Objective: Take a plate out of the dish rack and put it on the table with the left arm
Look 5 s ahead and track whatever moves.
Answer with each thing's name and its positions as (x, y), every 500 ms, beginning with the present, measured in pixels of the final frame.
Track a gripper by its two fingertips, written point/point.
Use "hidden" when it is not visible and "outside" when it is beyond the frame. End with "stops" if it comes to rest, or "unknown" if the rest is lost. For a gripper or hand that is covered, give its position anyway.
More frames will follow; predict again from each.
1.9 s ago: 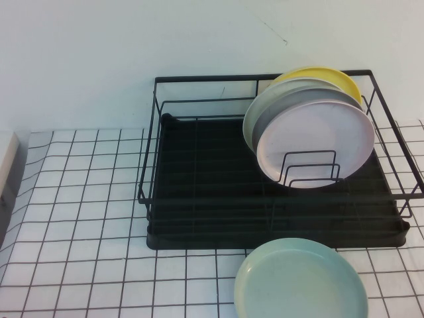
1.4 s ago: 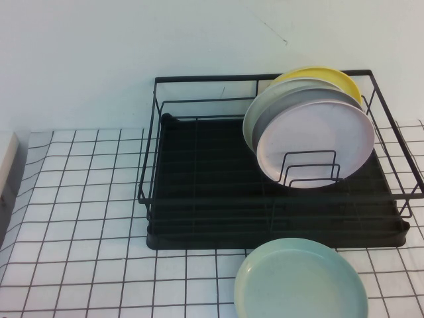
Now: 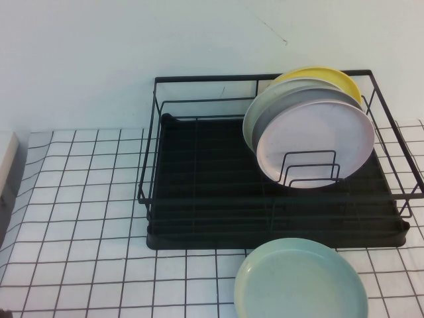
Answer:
pale pink plate: (315, 144) (315, 144) (315, 144) (315, 144) (315, 144) (315, 144) (315, 144) (317, 143) (326, 123) (343, 73) (339, 161)
robot's left gripper: outside outside outside outside (54, 147)/(54, 147) (211, 105)/(231, 124) (264, 119)/(285, 142) (284, 113)/(293, 123) (294, 99)/(296, 101) (300, 18)/(304, 21) (273, 125)/(276, 127)

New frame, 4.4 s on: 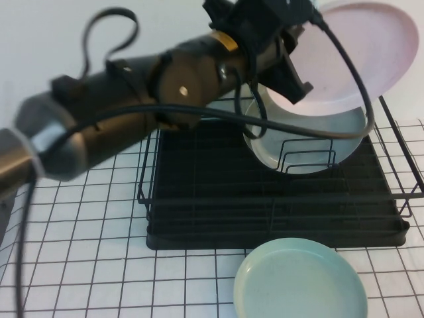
pale pink plate: (342, 58) (348, 133) (299, 272) (299, 284) (301, 294) stops
robot's left gripper: (299, 27)/(302, 30) (284, 90)/(287, 93) (240, 236)/(244, 238) (245, 265)/(248, 265) (233, 259)/(261, 269) (205, 185)/(205, 185) (147, 157)/(148, 158) outside outside outside outside

